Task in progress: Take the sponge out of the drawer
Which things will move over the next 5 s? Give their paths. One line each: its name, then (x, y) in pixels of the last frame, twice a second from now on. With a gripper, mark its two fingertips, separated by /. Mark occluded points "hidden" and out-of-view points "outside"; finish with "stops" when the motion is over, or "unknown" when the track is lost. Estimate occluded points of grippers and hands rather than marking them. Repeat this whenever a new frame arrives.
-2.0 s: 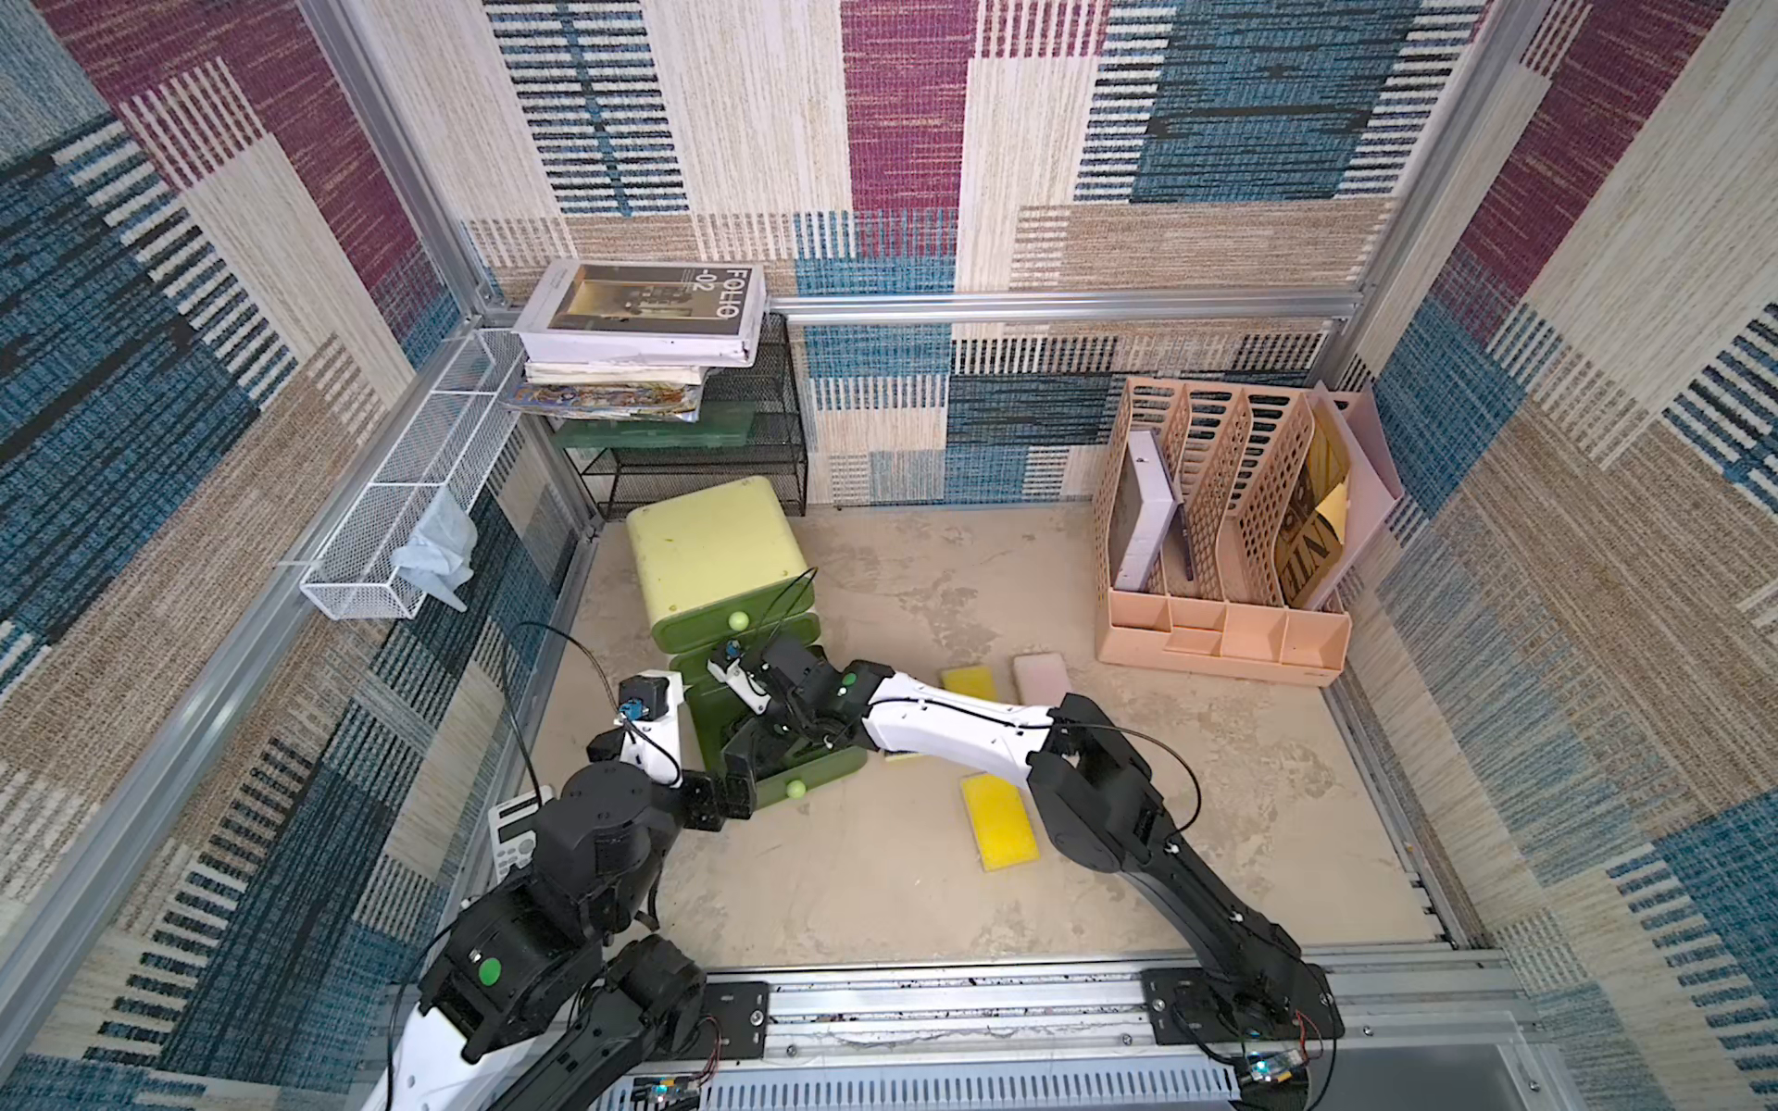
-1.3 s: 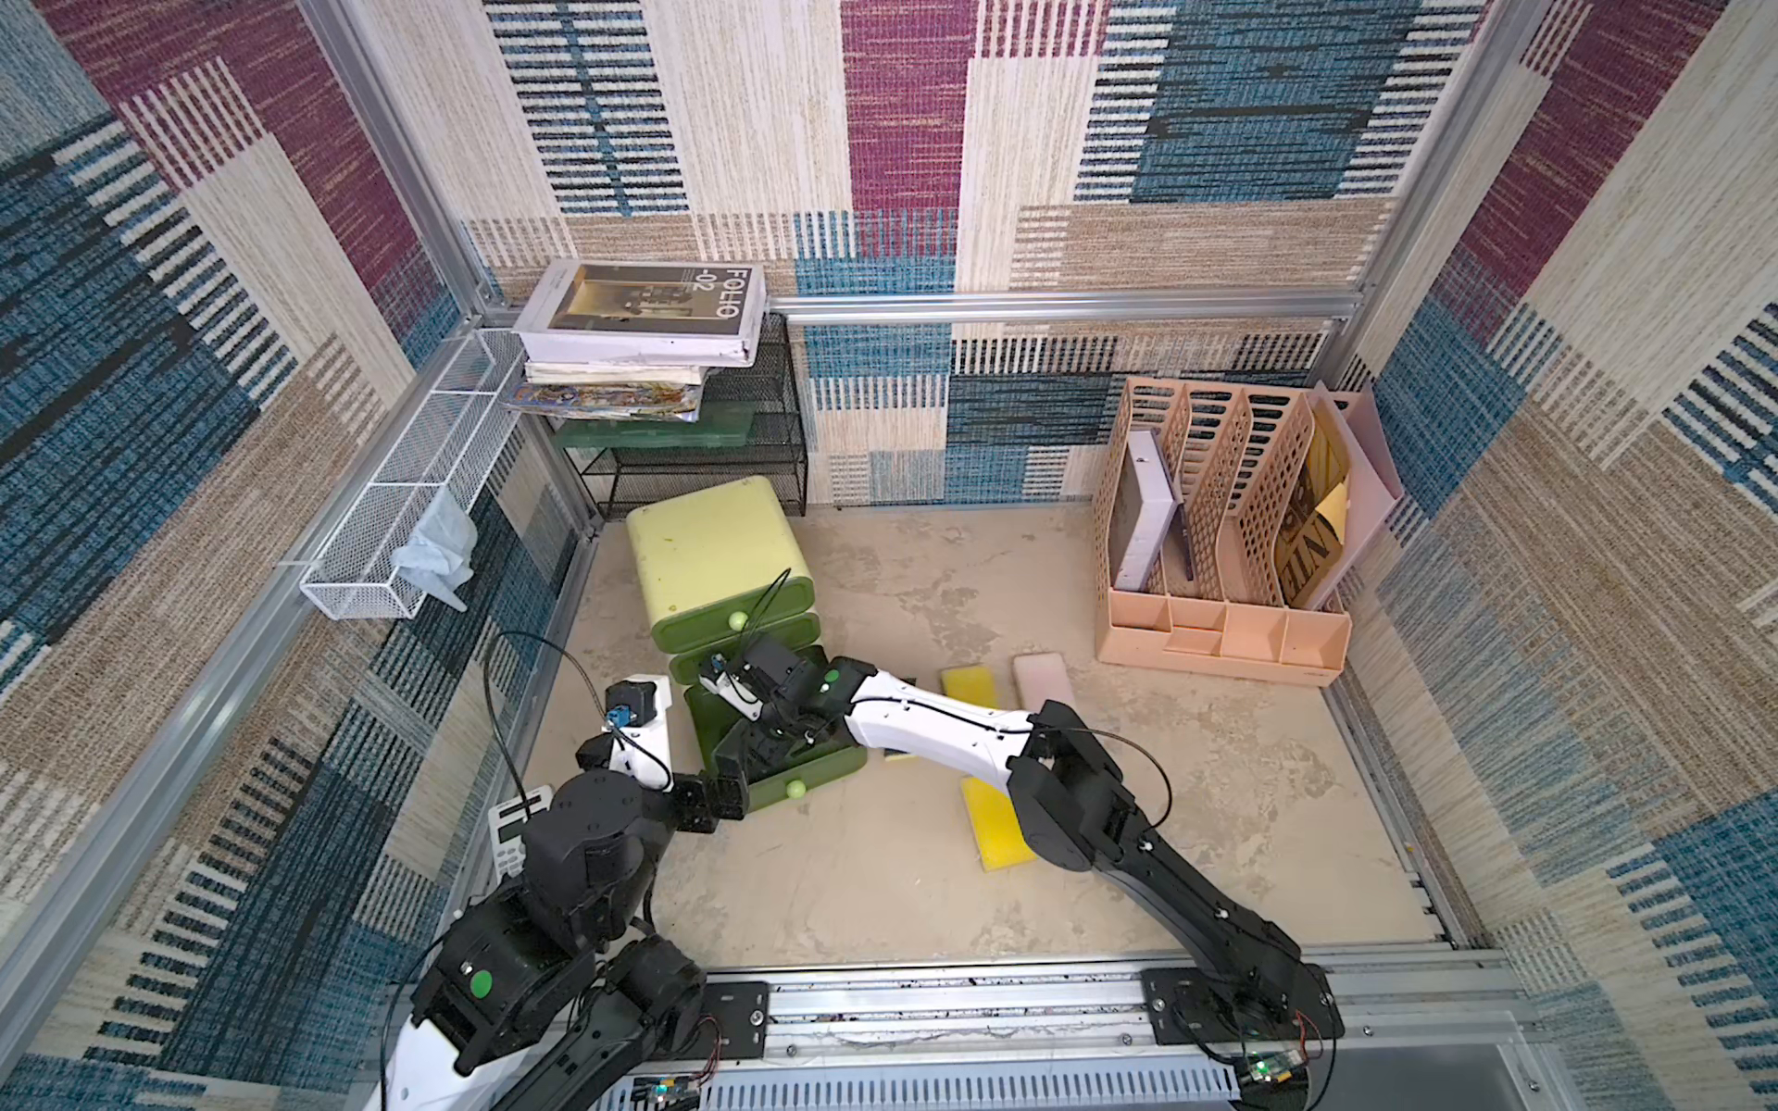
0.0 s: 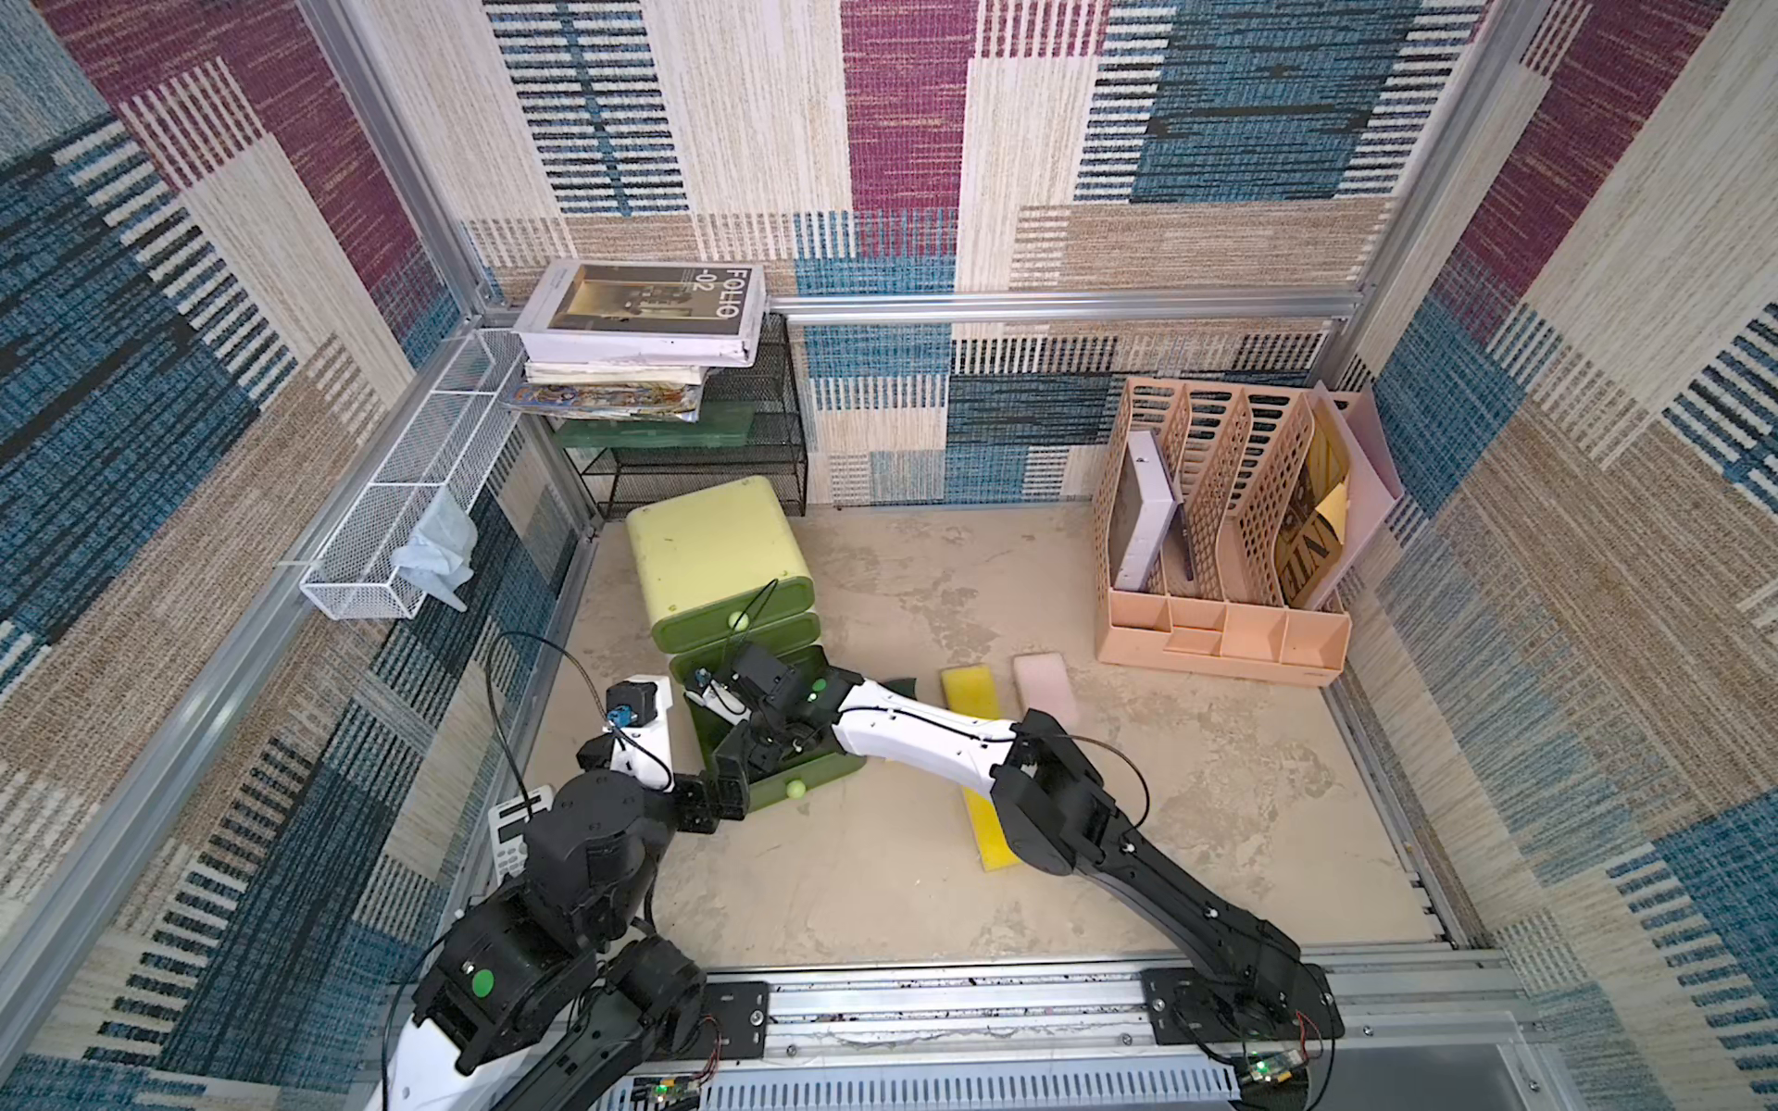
robot's right gripper: (733, 750)/(753, 716) (740, 729)/(741, 727) (740, 715)/(742, 712) (739, 716)/(752, 698) (745, 738)/(767, 706) (743, 744)/(772, 706) (744, 746)/(763, 720) (752, 732)/(753, 730) (748, 722)/(750, 719) (749, 707)/(751, 704) (751, 692)/(754, 689)

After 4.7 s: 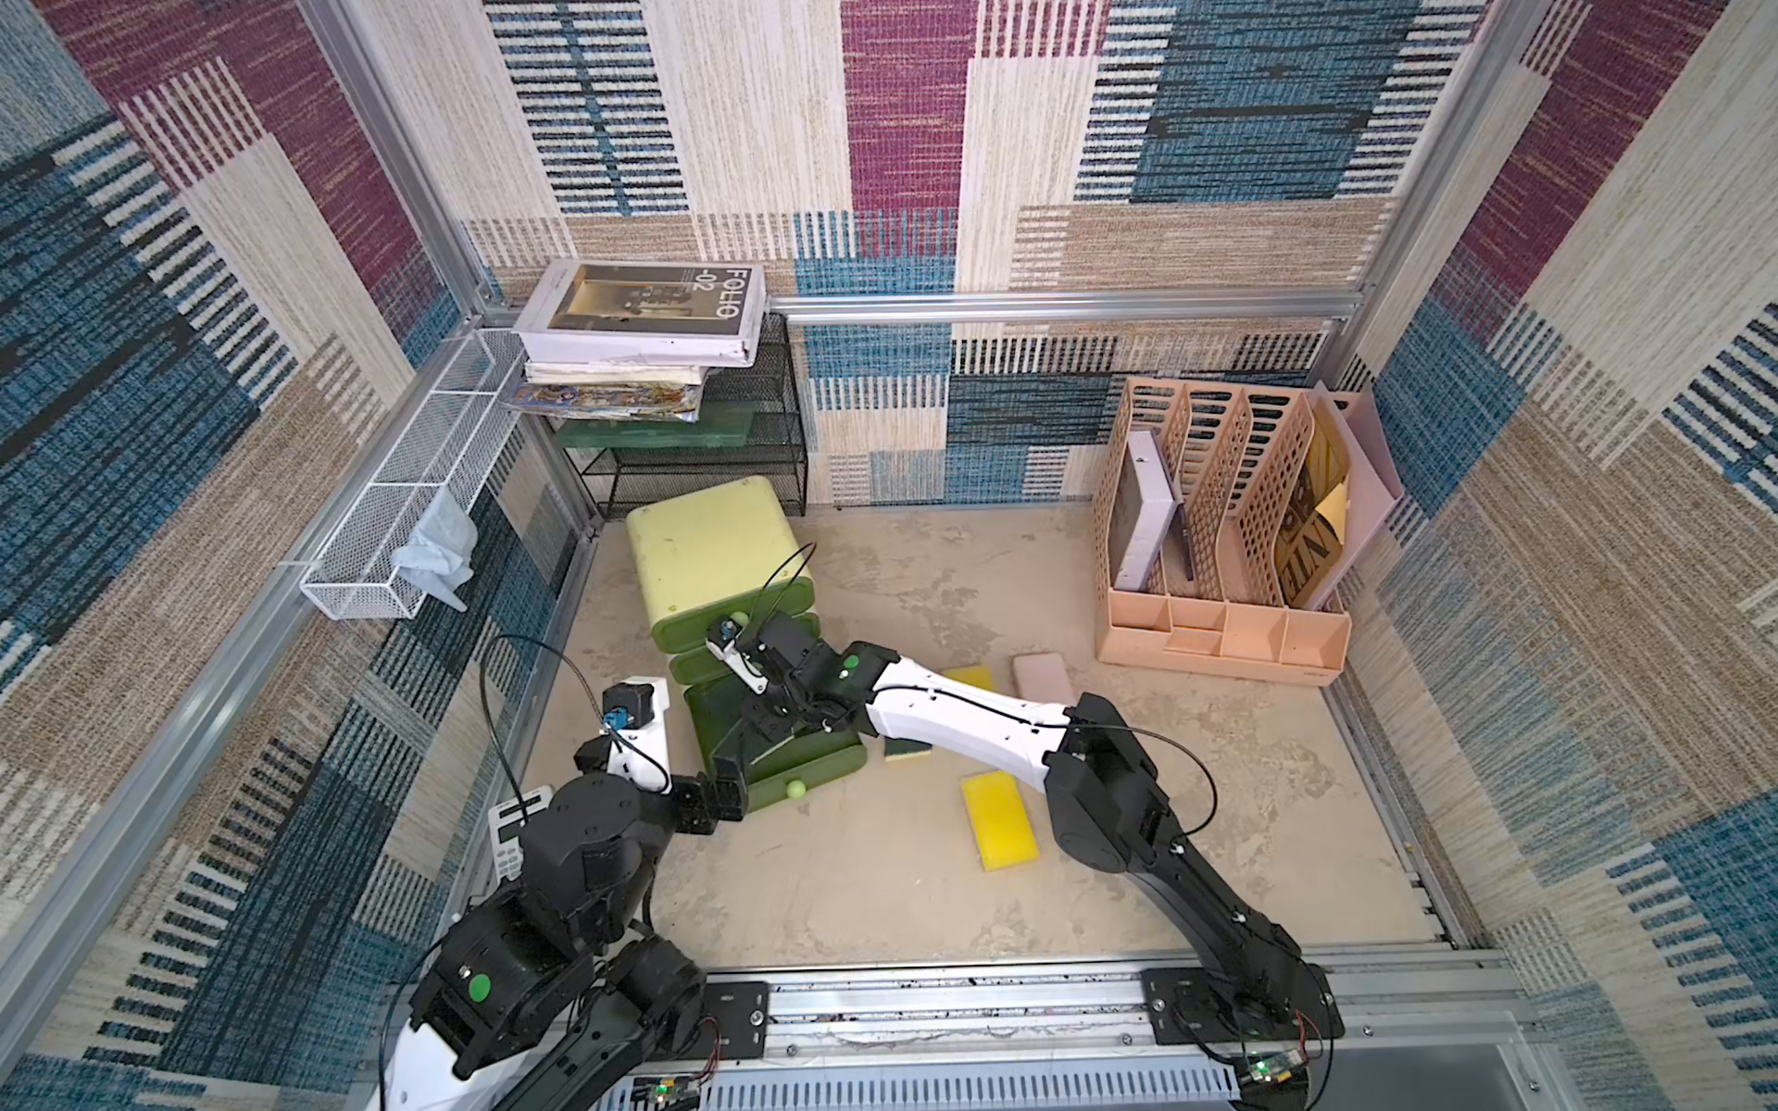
dark green sponge: (753, 733) (764, 728) (795, 728) (874, 745) (917, 778) (922, 801) (920, 814) (921, 822) (922, 828) stops
robot's right gripper: (750, 699)/(752, 696) (752, 692)/(755, 689) (798, 704)/(800, 701) (887, 727)/(890, 725) (922, 759)/(925, 758) (932, 787)/(934, 786) (929, 798)/(932, 796) (927, 804)/(929, 802) (930, 810)/(938, 806) (918, 817)/(944, 804) (878, 799)/(926, 770)

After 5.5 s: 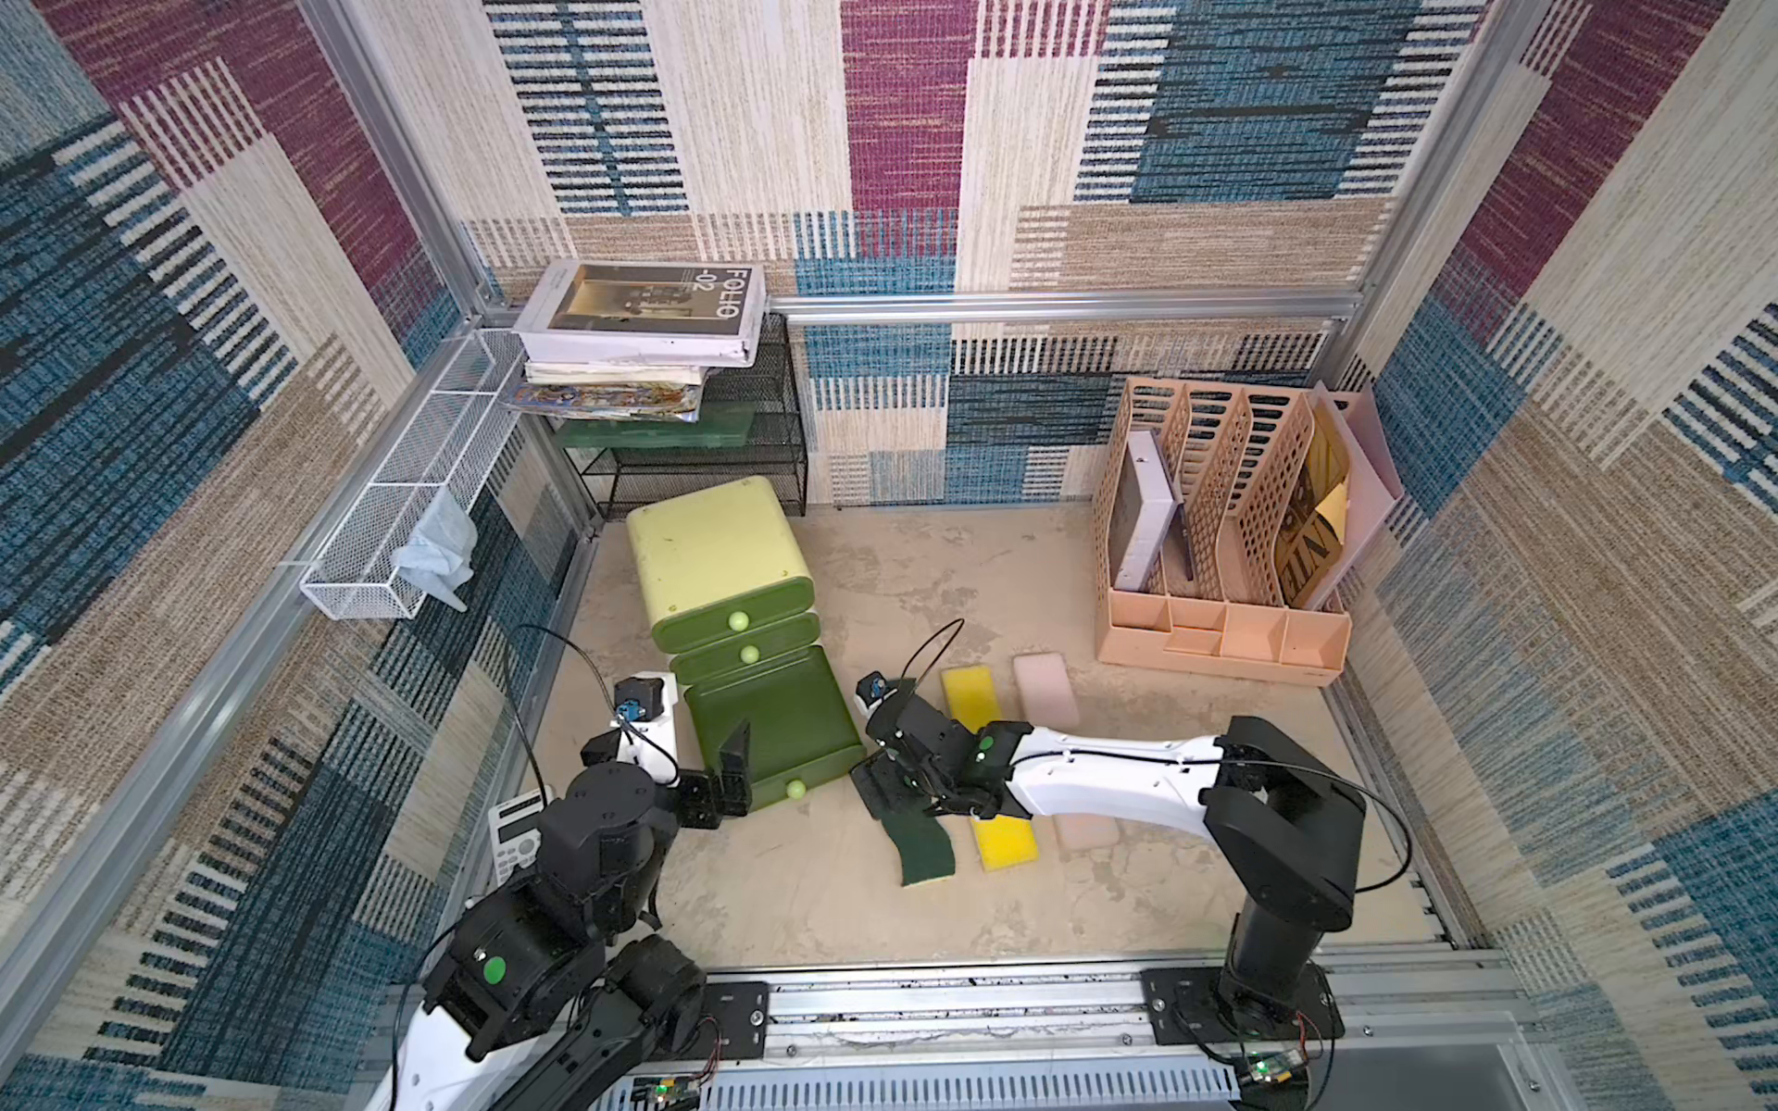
green drawer with round knob: (775, 725) (773, 715) (764, 697) (756, 678) (756, 675) (756, 675) (753, 673) (746, 659) (740, 647) stops
robot's right gripper: (856, 779)/(912, 741) (837, 753)/(892, 715) (817, 722)/(872, 689) (788, 702)/(842, 671) (791, 680)/(844, 653) (824, 687)/(878, 654) (826, 686)/(879, 653) (803, 673)/(856, 643) (795, 662)/(848, 637) (788, 650)/(841, 631) (799, 647)/(855, 627)

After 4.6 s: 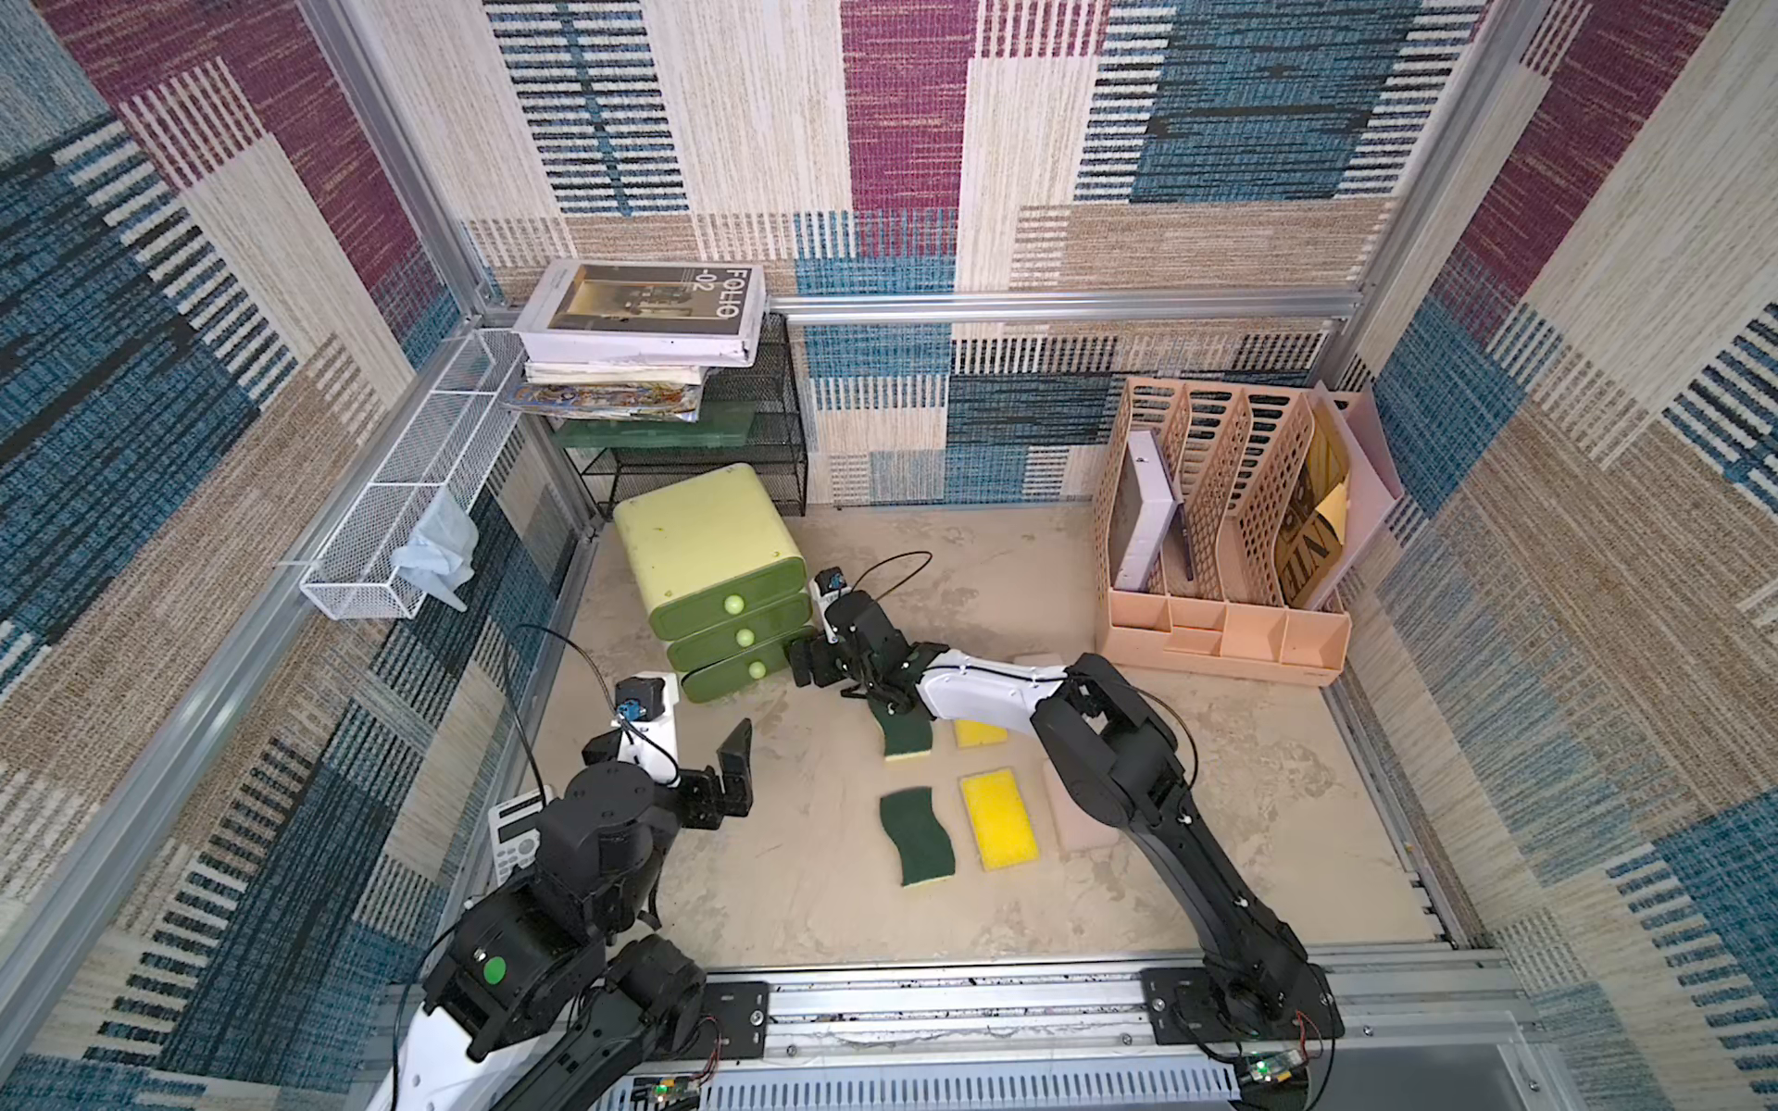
robot's left gripper: (656, 719)/(747, 725) (656, 718)/(748, 720) (684, 735)/(768, 720) (669, 717)/(753, 705) (624, 723)/(705, 708) (636, 712)/(712, 700) (656, 686)/(730, 682) (674, 674)/(746, 676) stops
robot's right gripper: (786, 648)/(840, 630) (811, 644)/(867, 623) (935, 628)/(997, 612) (1109, 637)/(1179, 645) (1202, 683)/(1277, 710) (1159, 676)/(1232, 680) (1138, 660)/(1208, 652) (1139, 664)/(1207, 657) (1147, 653)/(1216, 650) stops

